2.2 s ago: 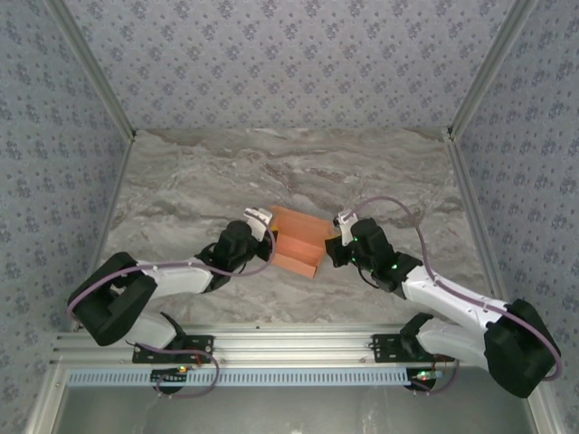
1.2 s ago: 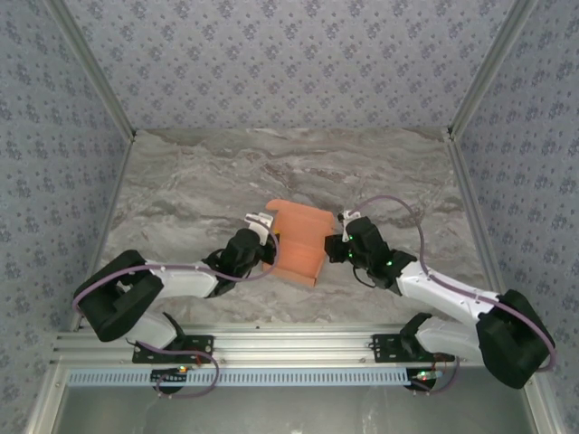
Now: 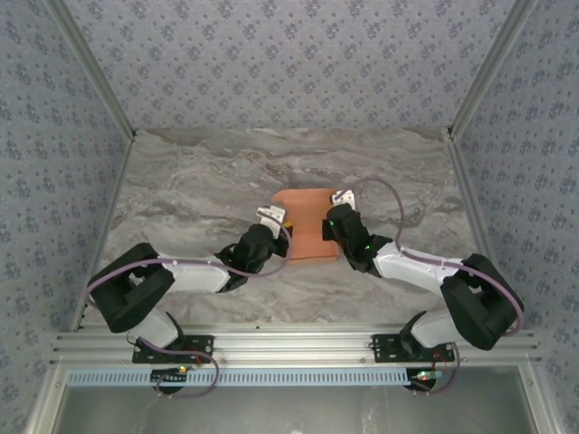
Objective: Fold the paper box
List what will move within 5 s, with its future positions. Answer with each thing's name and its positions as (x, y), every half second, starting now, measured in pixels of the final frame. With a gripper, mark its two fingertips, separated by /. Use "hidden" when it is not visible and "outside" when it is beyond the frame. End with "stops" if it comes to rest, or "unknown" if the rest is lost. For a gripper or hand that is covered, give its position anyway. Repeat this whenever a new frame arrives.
orange paper box: (307, 223) (311, 229) (315, 242) (316, 245) (316, 245) (316, 245) (316, 245) (316, 245) (316, 246) (318, 249) (320, 252)
robot's left gripper: (284, 222)/(289, 224) (289, 225)/(293, 227) (291, 231)/(295, 233) (291, 230)/(295, 231) (273, 224)/(301, 237) (213, 187)/(238, 173) (268, 211)/(286, 187) (286, 218)/(300, 196) (296, 221)/(311, 201) (296, 232)/(311, 212) (297, 239)/(313, 220)
robot's right gripper: (332, 214)/(332, 214) (335, 222)/(336, 222) (329, 234)/(340, 234) (330, 256)/(347, 259) (339, 264)/(356, 268) (351, 230)/(362, 244) (352, 220)/(358, 247) (346, 227)/(350, 250) (343, 229)/(347, 248) (340, 233)/(343, 249) (341, 237)/(346, 253)

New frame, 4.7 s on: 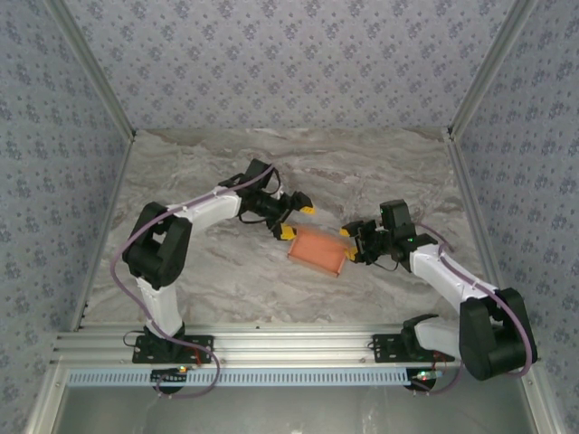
robot's left gripper: (299, 234)/(314, 214) (295, 241)/(312, 223) (286, 245)/(306, 232) (281, 261)/(301, 258) (280, 263)/(299, 261) (286, 263)/(298, 256) (286, 261)/(291, 257) (285, 261)/(287, 257) (285, 261)/(287, 257) (283, 255)/(290, 247) (273, 233)/(288, 258)
robot's right gripper: (340, 234)/(344, 249) (342, 240)/(348, 256) (351, 238)/(361, 256) (348, 253)/(362, 268) (346, 256)/(364, 268) (346, 250)/(364, 262) (338, 249)/(352, 263) (335, 246)/(348, 260) (323, 246)/(334, 258) (322, 244)/(327, 252) (330, 241)/(335, 252)

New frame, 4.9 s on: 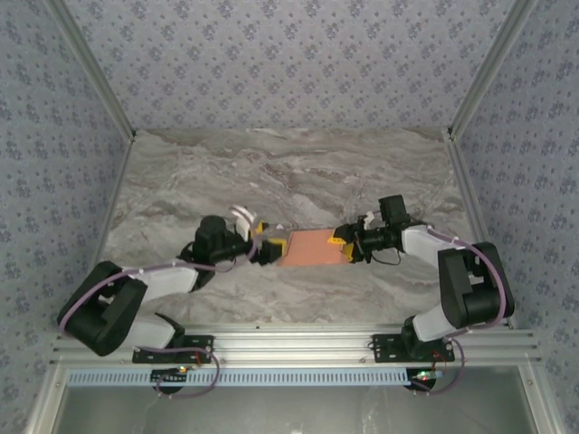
robot's left gripper: (267, 226)/(285, 241) (288, 240)/(292, 275) (302, 246)/(303, 267) (303, 246)/(304, 260) (299, 246)/(300, 261) (293, 250)/(293, 264) (295, 245)/(296, 262) (293, 234)/(296, 265) (278, 209)/(291, 242) (267, 227)/(293, 235) (271, 234)/(291, 236)
robot's right gripper: (328, 242)/(333, 252) (335, 244)/(340, 256) (334, 243)/(339, 256) (334, 240)/(342, 261) (348, 228)/(359, 248) (346, 232)/(358, 245) (334, 233)/(347, 240) (334, 239)/(351, 246) (337, 240)/(355, 247) (335, 240)/(350, 245) (331, 243)/(347, 249)

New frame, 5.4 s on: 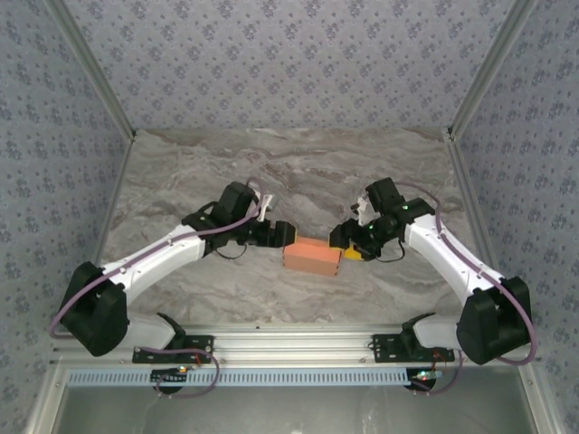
robot's left gripper: (277, 238)/(295, 237) (282, 242)/(298, 240) (271, 235)/(291, 230) (271, 244)/(291, 239) (279, 253)/(299, 248) (282, 252)/(302, 246) (281, 251)/(301, 246) (279, 253)/(300, 248) (281, 258)/(302, 253) (285, 259)/(305, 254) (286, 257)/(303, 255)

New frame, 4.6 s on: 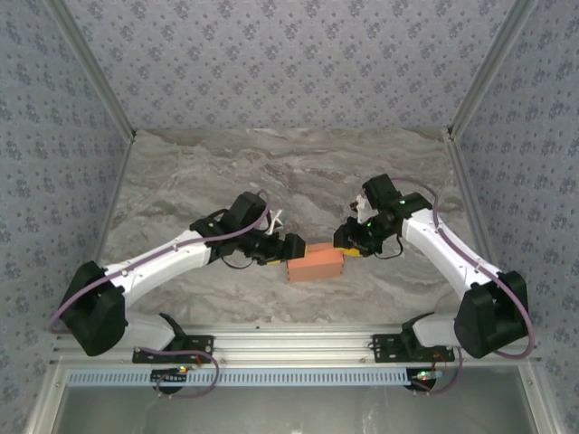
orange paper box: (315, 261) (315, 261) (315, 260) (314, 256) (313, 252) (313, 250) stops
robot's left gripper: (286, 260)/(306, 255) (286, 259)/(303, 257) (281, 265)/(298, 264) (264, 246)/(292, 250) (271, 235)/(284, 241) (272, 234)/(284, 244) (279, 229)/(288, 236) (286, 228)/(290, 231) (290, 230)/(294, 233) stops
robot's right gripper: (334, 248)/(344, 252) (339, 251)/(346, 253) (342, 252)/(346, 253) stops

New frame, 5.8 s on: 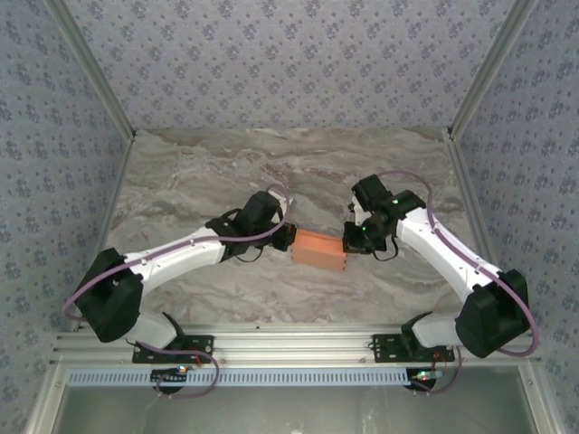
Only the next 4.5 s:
orange paper box: (319, 250) (320, 250) (320, 250) (320, 250) (319, 250) (318, 249) (317, 251) (314, 252) (309, 255) (307, 259)
robot's left gripper: (294, 234)/(294, 234) (296, 233)/(296, 233) (297, 234)/(297, 234) (297, 234)/(297, 234) (288, 235)/(288, 235) (287, 233)/(287, 233) (287, 235)/(287, 235) (286, 234)/(286, 234) (272, 237)/(286, 243) (248, 238)/(275, 249)
robot's right gripper: (346, 251)/(348, 251) (348, 252)/(350, 252) (348, 253)/(350, 254) (348, 253)/(350, 254) (345, 250)/(357, 250) (335, 257)/(349, 238) (335, 248)/(344, 222) (331, 256)/(333, 241) (331, 256)/(331, 245) (327, 258)/(327, 247)

